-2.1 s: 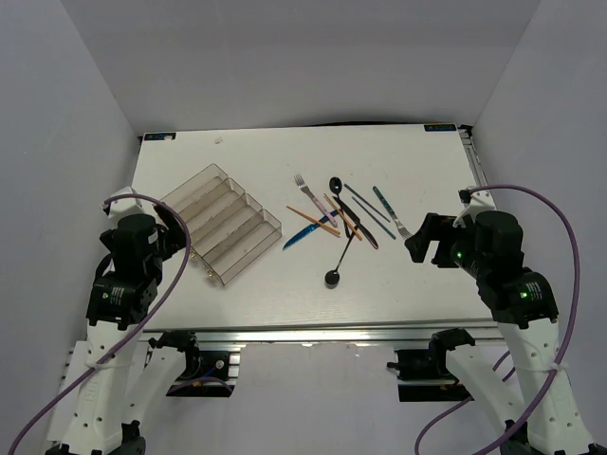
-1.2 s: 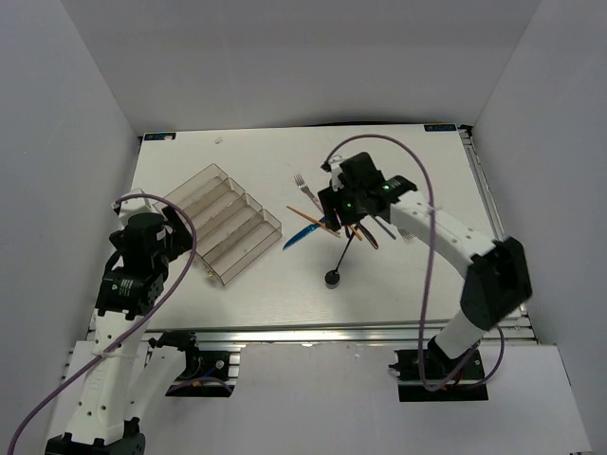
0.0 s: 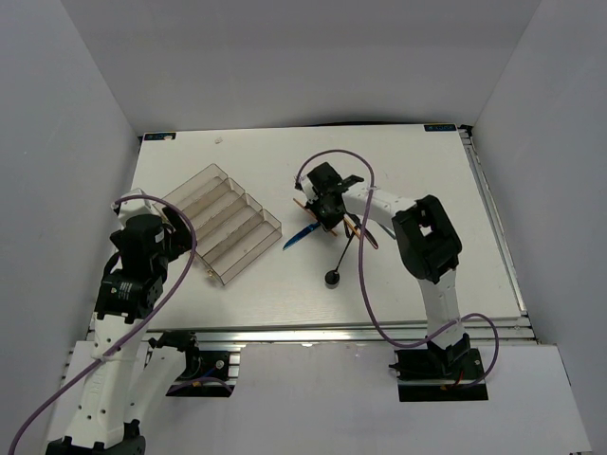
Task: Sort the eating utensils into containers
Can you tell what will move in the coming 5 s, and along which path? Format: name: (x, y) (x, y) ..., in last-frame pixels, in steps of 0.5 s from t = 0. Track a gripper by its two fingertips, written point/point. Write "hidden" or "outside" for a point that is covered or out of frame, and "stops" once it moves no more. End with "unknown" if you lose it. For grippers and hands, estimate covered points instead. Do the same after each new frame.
orange chopstick: (315, 217) (296, 219) (271, 219) (238, 207) (232, 208) (244, 229) (247, 242) (249, 250) stops
orange chopstick: (342, 217) (342, 217) (342, 217) (342, 217) (342, 217) (342, 217) (342, 217) (342, 217) (342, 217) (343, 217) (330, 216)
robot's left gripper: (151, 245)/(184, 230) (212, 219)/(235, 207) (251, 207)/(264, 198) (250, 195)/(250, 195) (237, 190)/(237, 190) (259, 219)/(259, 219) (252, 227)/(258, 232) (235, 212)/(263, 226) (208, 224)/(241, 225) (205, 235)/(238, 234) (232, 222)/(260, 219)
robot's right gripper: (326, 229)/(326, 229) (305, 230)/(305, 230) (274, 238)/(274, 238) (263, 242)/(275, 236) (330, 226)/(351, 222) (339, 238)/(361, 231) (341, 240)/(363, 234) (346, 238)/(360, 236) (348, 220)/(354, 218) (349, 223)/(350, 222) (339, 222)/(339, 222)

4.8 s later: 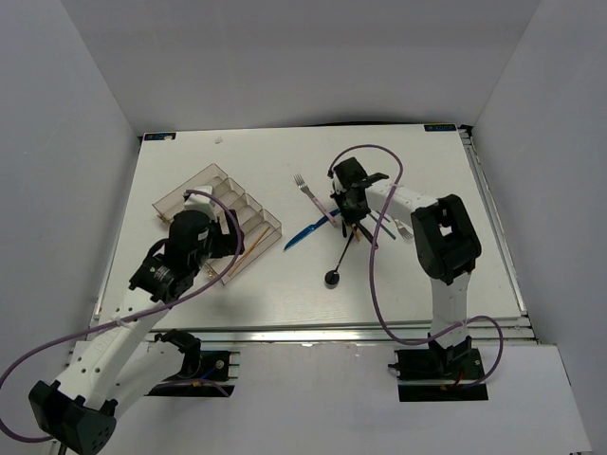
orange chopstick: (345, 216) (295, 214) (281, 218) (233, 222) (235, 237) (242, 247) (246, 251) stops
dark blue chopstick: (374, 217) hidden hidden (374, 217) (374, 217) (374, 217) (374, 217) (374, 217) (374, 216) (336, 204) (296, 207)
robot's left gripper: (210, 234)/(242, 233) (274, 202)/(293, 197) (287, 195)/(287, 195) (238, 207)/(238, 207) (242, 222)/(244, 223) (229, 212)/(258, 223) (200, 225)/(234, 223) (203, 236)/(236, 235) (204, 236)/(237, 235) (245, 215)/(270, 213) (281, 203)/(296, 206)
robot's right gripper: (349, 223)/(349, 223) (298, 225)/(298, 225) (282, 233)/(292, 228) (333, 218)/(354, 216) (341, 225)/(364, 220) (352, 224)/(377, 222) (369, 216)/(380, 214) (380, 229)/(389, 227) (381, 229)/(381, 229) (347, 206)/(347, 206) (301, 228)/(301, 228)

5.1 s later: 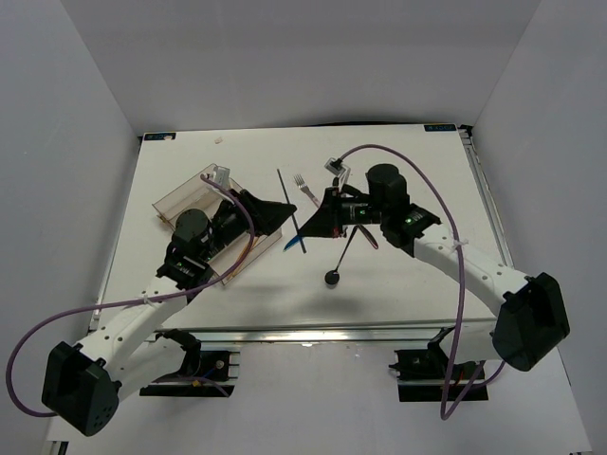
dark blue chopstick: (291, 210) (273, 208) (231, 221) (237, 235) (240, 241) (241, 242) (241, 242) (241, 242) (241, 242) hidden hidden
dark blue chopstick: hidden hidden (373, 197) (373, 197) (373, 197) (373, 197) (373, 197) (371, 194) (362, 190) (344, 197) (325, 212)
robot's left gripper: (283, 204)/(295, 206) (279, 195)/(279, 195) (241, 207)/(241, 207) (236, 218)/(248, 224) (202, 205)/(236, 208) (190, 228)/(224, 226) (197, 229)/(230, 228) (199, 229)/(233, 229) (275, 205)/(296, 211) (331, 212)/(340, 228) (338, 212)/(338, 212)
robot's right gripper: (297, 232)/(297, 232) (294, 230)/(307, 225) (339, 223)/(360, 218) (346, 224)/(368, 218) (360, 212)/(377, 212) (370, 203)/(377, 203) (368, 193)/(375, 193) (368, 184)/(368, 184) (367, 163)/(367, 163) (340, 184)/(340, 184) (322, 190)/(322, 190)

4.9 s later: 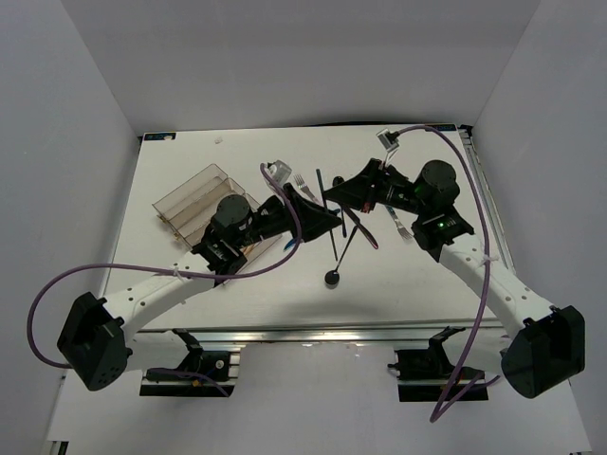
dark blue chopstick: (327, 215) (321, 203) hidden hidden (242, 244) stops
green-handled fork: (394, 213) (394, 213) (394, 213) (394, 213) (394, 213) (394, 213) (395, 209) (372, 206) (338, 209) (318, 220) hidden
robot's left gripper: (337, 213)/(341, 219) (290, 194)/(290, 194) (229, 222)/(229, 222) (240, 228)/(241, 229) (233, 229)/(253, 241) (204, 210)/(239, 210) (216, 231)/(248, 234) (247, 213)/(275, 215) (303, 200)/(325, 195) (316, 198)/(316, 198) (259, 177)/(259, 177)
robot's right gripper: (323, 191)/(323, 191) (359, 177)/(373, 180) (374, 197)/(393, 199) (375, 200)/(394, 202) (372, 201)/(391, 204) (381, 204)/(405, 208) (394, 215)/(401, 215) (384, 222)/(386, 222) (328, 218)/(330, 217) (312, 231)/(314, 231) (336, 219)/(357, 211)

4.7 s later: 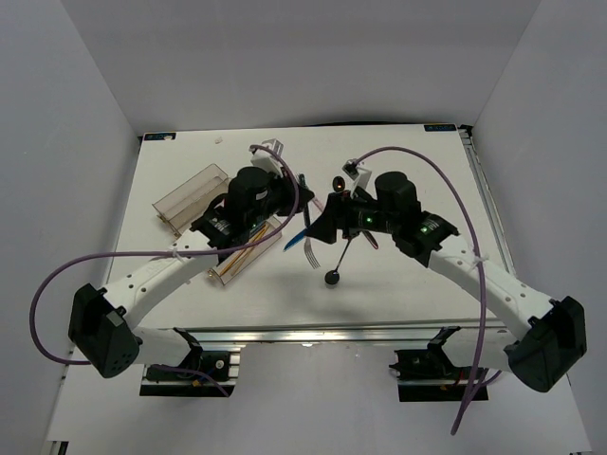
green-handled fork: (307, 221) hidden hidden hidden hidden (226, 224) (226, 224) (226, 224) hidden hidden hidden
pink-handled fork: (316, 200) (316, 200) (316, 200) (316, 200) (316, 200) (316, 200) (316, 200) (317, 194) (314, 179) (301, 197) (278, 188)
robot's left gripper: (310, 192)/(310, 192) (241, 177)/(242, 177) (226, 182)/(227, 183) (231, 197)/(233, 199) (219, 191)/(239, 202) (185, 200)/(221, 194) (196, 226)/(230, 224) (209, 224)/(241, 223) (282, 194)/(302, 188) (307, 191)/(310, 190) (257, 164)/(257, 164)
robot's right gripper: (306, 229)/(324, 222) (345, 229)/(368, 220) (354, 240)/(377, 230) (352, 244)/(375, 234) (344, 242)/(367, 234) (330, 212)/(344, 208) (319, 205)/(328, 202) (322, 207)/(324, 207) (316, 192)/(317, 191) (310, 212)/(312, 211) (322, 214)/(346, 201)

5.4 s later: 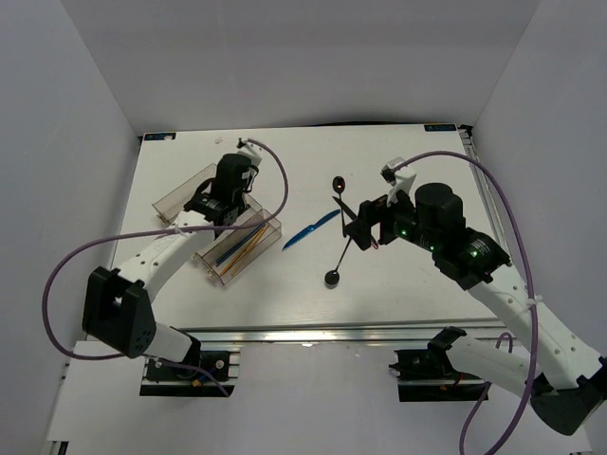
black round spoon: (342, 254) (342, 254) (342, 254) (342, 254) (342, 254) (342, 254) (342, 254) (341, 254) (338, 254) (326, 253) (307, 251)
robot's left gripper: (227, 181)/(227, 181) (227, 197)/(227, 197) (223, 207)/(230, 211) (204, 186)/(236, 194) (193, 215)/(227, 210) (195, 224)/(228, 220) (198, 225)/(231, 222) (198, 225)/(231, 222) (209, 223)/(240, 221) (289, 225)/(309, 219) (301, 224)/(302, 223)
robot's right gripper: (344, 227)/(370, 212) (351, 241)/(375, 225) (349, 243)/(373, 227) (345, 241)/(370, 228) (346, 229)/(376, 230) (338, 232)/(365, 234) (334, 249)/(353, 252) (341, 257)/(342, 258) (349, 261)/(349, 261) (322, 250)/(322, 250) (303, 251)/(303, 251)

